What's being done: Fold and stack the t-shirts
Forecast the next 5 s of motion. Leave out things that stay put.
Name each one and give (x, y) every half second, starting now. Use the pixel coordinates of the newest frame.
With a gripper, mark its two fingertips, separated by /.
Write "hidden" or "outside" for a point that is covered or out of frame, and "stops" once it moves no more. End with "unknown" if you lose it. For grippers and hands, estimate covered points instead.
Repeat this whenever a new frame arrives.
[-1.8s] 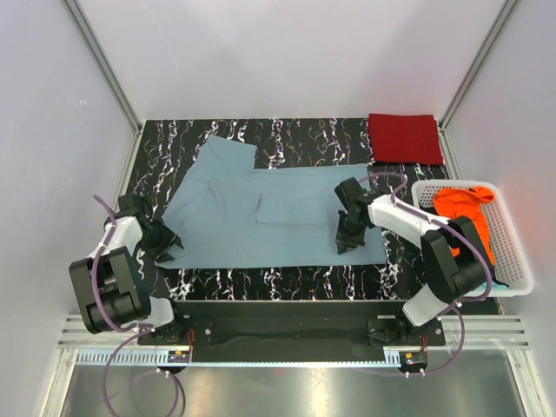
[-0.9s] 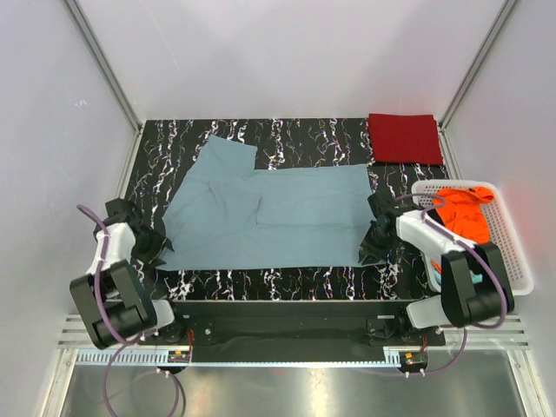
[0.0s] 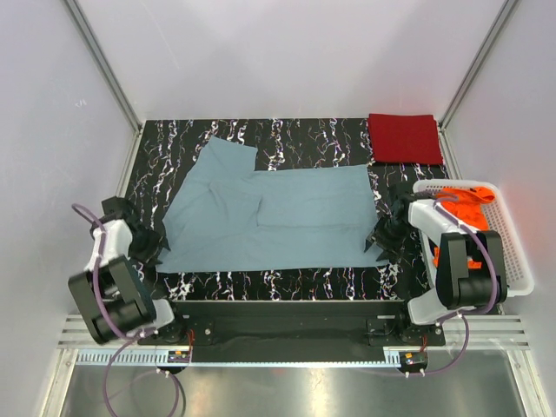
robot's left gripper: (161, 261)/(167, 250) (168, 178)/(178, 169) (181, 159)/(190, 154) (185, 164)/(193, 160) (189, 170)/(198, 166) (196, 169)/(197, 169) (198, 169)/(198, 169) (200, 170)/(200, 170) (197, 157)/(197, 157) (196, 164)/(196, 164) (187, 173)/(187, 173)
robot's right gripper: (366, 250)/(377, 258) (355, 177)/(371, 188) (353, 161)/(368, 170) (359, 163)/(370, 168) (359, 157)/(371, 162) (356, 164)/(367, 169) (357, 164)/(366, 168) (361, 167)/(362, 168) (362, 167)/(362, 167) (369, 161)/(369, 161) (372, 181)/(372, 181)

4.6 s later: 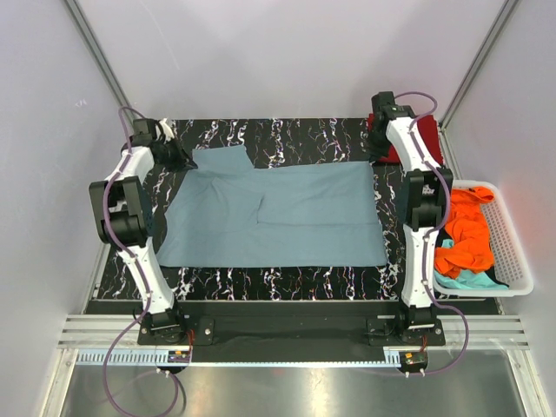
blue-grey t-shirt: (268, 213) (268, 220) (268, 224) stops
robot's left gripper: (196, 166)/(196, 166) (186, 174)/(186, 174) (180, 188)/(180, 188) (180, 200)/(180, 200) (179, 209)/(179, 209) (178, 214)/(178, 214) (162, 207)/(176, 197) (187, 174)/(200, 168) (186, 179)/(199, 175) (195, 178)/(195, 178) (192, 163)/(192, 163)
robot's right gripper: (369, 162)/(369, 162) (373, 182)/(373, 182) (375, 190)/(375, 190) (375, 197)/(375, 197) (376, 203)/(376, 203) (376, 204)/(376, 204) (366, 192)/(379, 197) (338, 187)/(349, 192) (340, 189)/(351, 195) (344, 189)/(355, 195) (345, 193)/(356, 199)

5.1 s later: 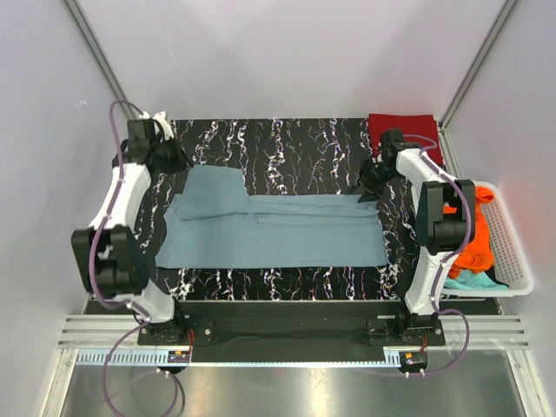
robot's left gripper: (192, 165)/(192, 165) (199, 212)/(199, 212) (202, 241)/(202, 241) (183, 252)/(183, 252) (183, 263)/(184, 262) (180, 261)/(191, 249) (188, 228)/(196, 220) (189, 228)/(197, 221) (188, 231)/(196, 223) stops
robot's right gripper: (348, 194)/(358, 201) (356, 197)/(365, 205) (361, 200)/(370, 208) (358, 205)/(369, 213) (280, 212)/(295, 215) (242, 253)/(252, 254) (241, 256)/(246, 257) (241, 257)/(247, 258) (243, 258)/(243, 258) (247, 261)/(247, 261) (250, 262)/(250, 262)

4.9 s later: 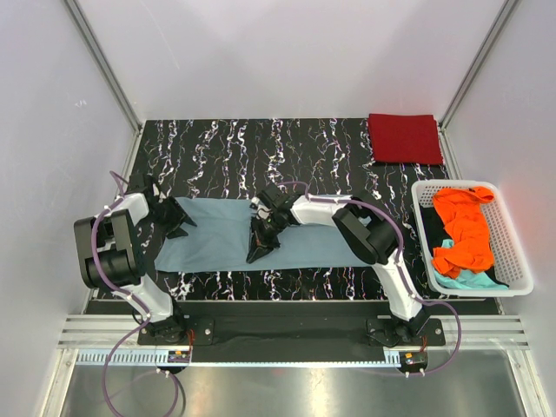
robot's left gripper: (186, 233)/(195, 225) (184, 234)/(194, 223) (179, 260)/(186, 248) (179, 274)/(183, 265) (186, 274)/(187, 272) (182, 277)/(187, 265) (185, 281)/(189, 273) (185, 277)/(188, 271) (187, 271)/(187, 271) (189, 275)/(189, 275) (190, 278)/(190, 278)
robot's right gripper: (249, 262)/(249, 262) (250, 263)/(259, 265) (275, 247)/(287, 248) (289, 265)/(302, 265) (294, 273)/(306, 273) (293, 274)/(305, 273) (292, 274)/(304, 274) (292, 274)/(304, 274) (292, 275)/(303, 274) (290, 273)/(302, 273) (277, 263)/(289, 264)

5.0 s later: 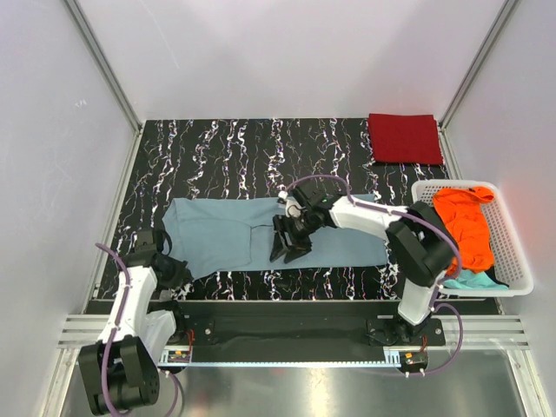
robot's left gripper: (190, 279)/(190, 279) (188, 274)/(188, 274) (188, 274)/(188, 274) (188, 274)/(188, 274) (188, 274)/(188, 274) (189, 276)/(189, 276) (192, 278)/(192, 278) (190, 258)/(190, 258) (193, 236)/(193, 236) (194, 236)/(194, 236) (184, 243)/(189, 234)
robot's right gripper: (271, 261)/(284, 262) (250, 261)/(257, 263) (249, 264)/(255, 266) (247, 263)/(251, 264) (249, 263)/(249, 263) (251, 262)/(251, 262) (253, 261)/(253, 261) (252, 255)/(260, 257) (273, 241)/(282, 243) (276, 244)/(286, 247) (251, 253)/(256, 254)

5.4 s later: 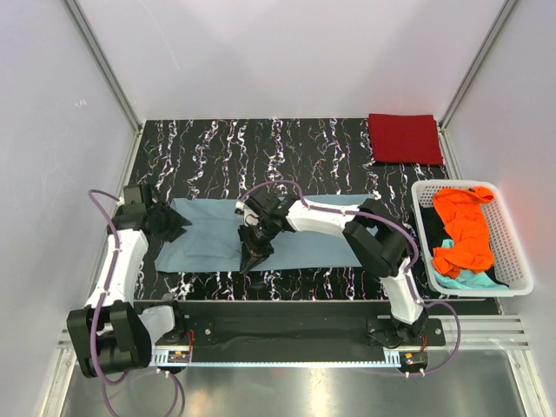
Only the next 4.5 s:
robot's left gripper: (185, 230)/(190, 223) (203, 242)/(205, 239) (204, 247)/(206, 244) (201, 248)/(206, 242) (198, 238)/(204, 232) (195, 251)/(201, 244) (180, 237)/(188, 230) (185, 228)/(195, 221) (183, 235)/(193, 229) (189, 232)/(196, 229)
robot's right gripper: (242, 271)/(244, 271) (231, 263)/(233, 263) (230, 263)/(232, 263) (243, 254)/(252, 255) (251, 247)/(259, 248) (288, 243)/(299, 245) (307, 251)/(320, 252) (271, 236)/(282, 234) (243, 248)/(251, 243) (236, 254)/(244, 250)

